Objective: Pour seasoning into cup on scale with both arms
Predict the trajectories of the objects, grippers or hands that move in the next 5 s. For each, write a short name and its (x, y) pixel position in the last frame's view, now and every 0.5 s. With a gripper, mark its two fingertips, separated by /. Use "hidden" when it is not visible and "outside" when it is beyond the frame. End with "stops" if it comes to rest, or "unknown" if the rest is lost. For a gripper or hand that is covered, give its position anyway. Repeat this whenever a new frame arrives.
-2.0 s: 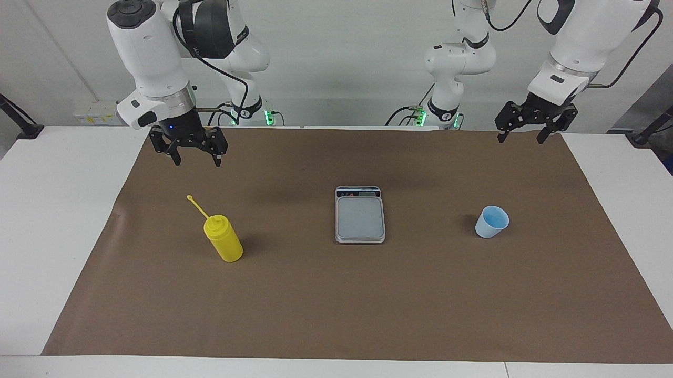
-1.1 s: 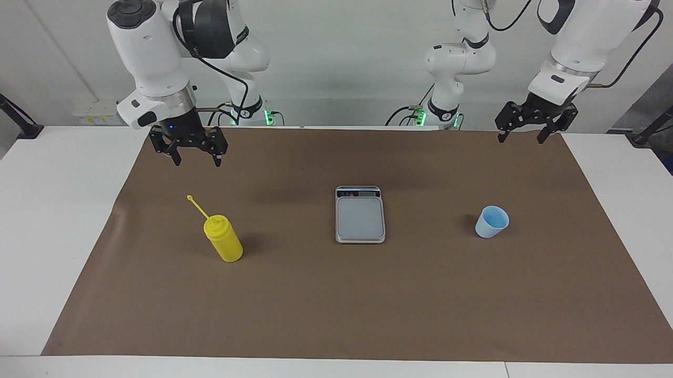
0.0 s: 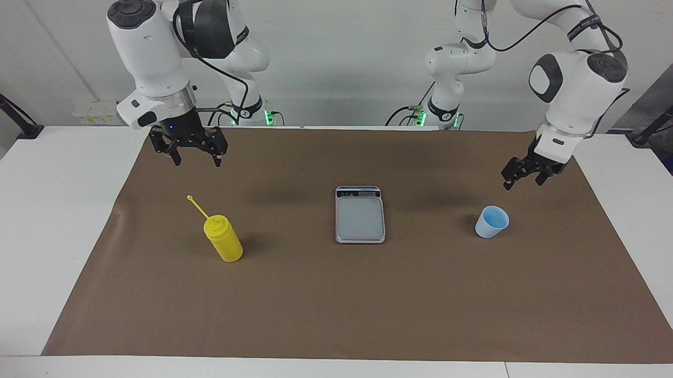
blue cup: (491, 223) (491, 223) (491, 223) (491, 223) (491, 223) (496, 223) (479, 218) (437, 210) (399, 205) (367, 215) (365, 218)
robot's left gripper: (509, 184)/(539, 180) (505, 214)/(529, 206) (499, 222)/(520, 211) (496, 224)/(515, 214) (497, 224)/(501, 223) (513, 223)/(514, 223) (489, 216)/(491, 216) (426, 206)/(428, 206) (390, 203)/(391, 202) (376, 216)/(378, 216) (375, 218)/(376, 218)

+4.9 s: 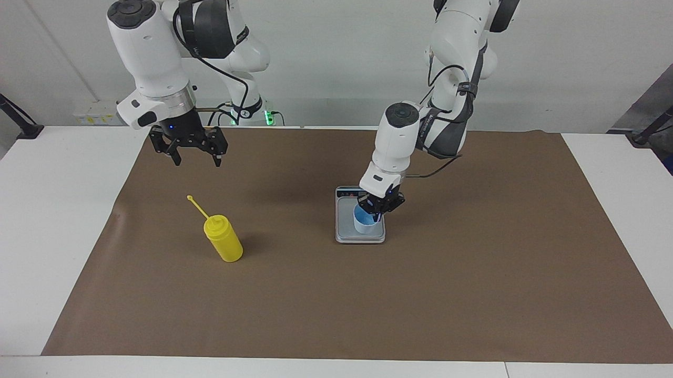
robot's left gripper: (375, 218)/(376, 218) (374, 219)/(376, 219) (372, 220)/(378, 219) (373, 218)/(401, 213) (420, 205)/(451, 199) (467, 179)/(502, 177) (501, 155)/(538, 156) (511, 144)/(549, 147) (513, 145)/(548, 145) stops

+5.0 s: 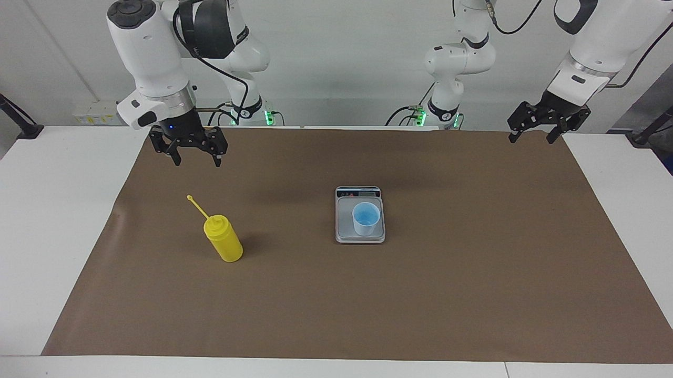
robot's right gripper: (180, 163)/(217, 164) (180, 163)/(217, 164) (180, 163)/(217, 164) (179, 162)/(216, 163) (155, 161)/(189, 165) (153, 163)/(178, 175) (146, 185)/(160, 203) (147, 205)/(154, 226) (168, 219)/(168, 243) (196, 220)/(192, 246) (208, 216)/(205, 242)

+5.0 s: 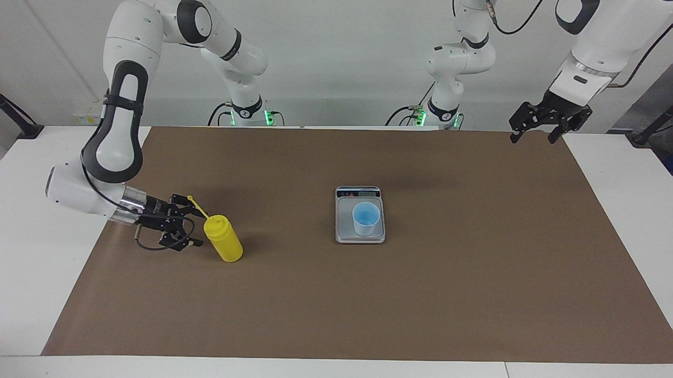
yellow squeeze bottle: (223, 237) (223, 237) (223, 237) (244, 240) (288, 245) (324, 254) (338, 262) (353, 269) (357, 271) stops
robot's right gripper: (208, 216)/(205, 242) (219, 220)/(214, 247) (228, 225)/(225, 244) (249, 228)/(243, 246) (301, 236)/(296, 252) (327, 243)/(326, 254) (344, 250)/(348, 257) (353, 263)/(364, 268) (355, 266)/(369, 268) stops

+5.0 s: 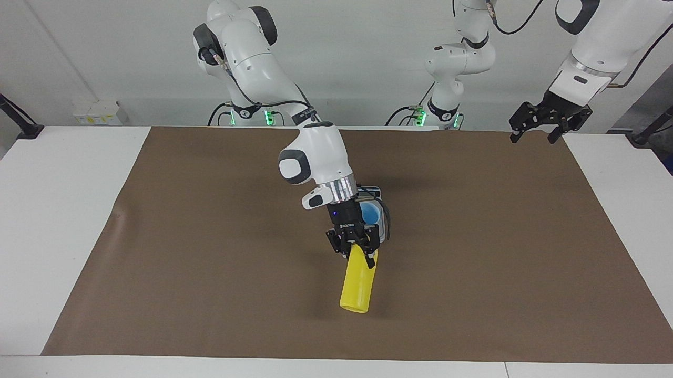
yellow squeeze bottle: (360, 272) (337, 274) (315, 261) (285, 233) (271, 224) (245, 207) (241, 204) (235, 207) stops
robot's right gripper: (354, 267)/(371, 267) (334, 265)/(350, 266) (314, 247)/(325, 251) (289, 222)/(294, 231) (254, 199)/(255, 210) (243, 192)/(238, 207) (240, 198)/(236, 213) (237, 199)/(233, 213) (238, 202)/(234, 216) (232, 194)/(223, 219) (208, 183)/(205, 205)

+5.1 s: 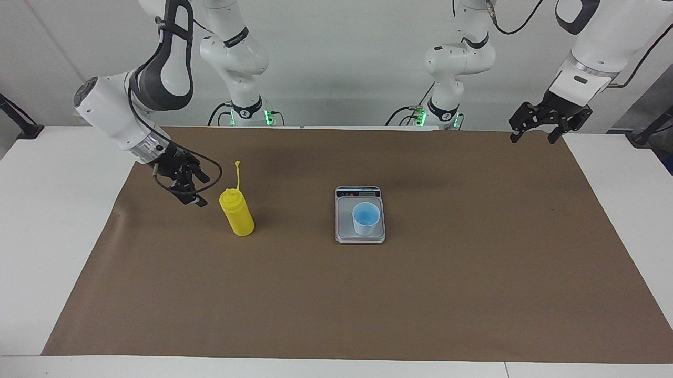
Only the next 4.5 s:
robot's right gripper: (204, 181)/(203, 202) (202, 167)/(213, 182) (185, 150)/(207, 161) (174, 142)/(205, 152) (192, 142)/(227, 149) (188, 146)/(225, 149) (179, 145)/(216, 149) (186, 146)/(224, 149) (178, 147)/(215, 150) (178, 146)/(215, 151)

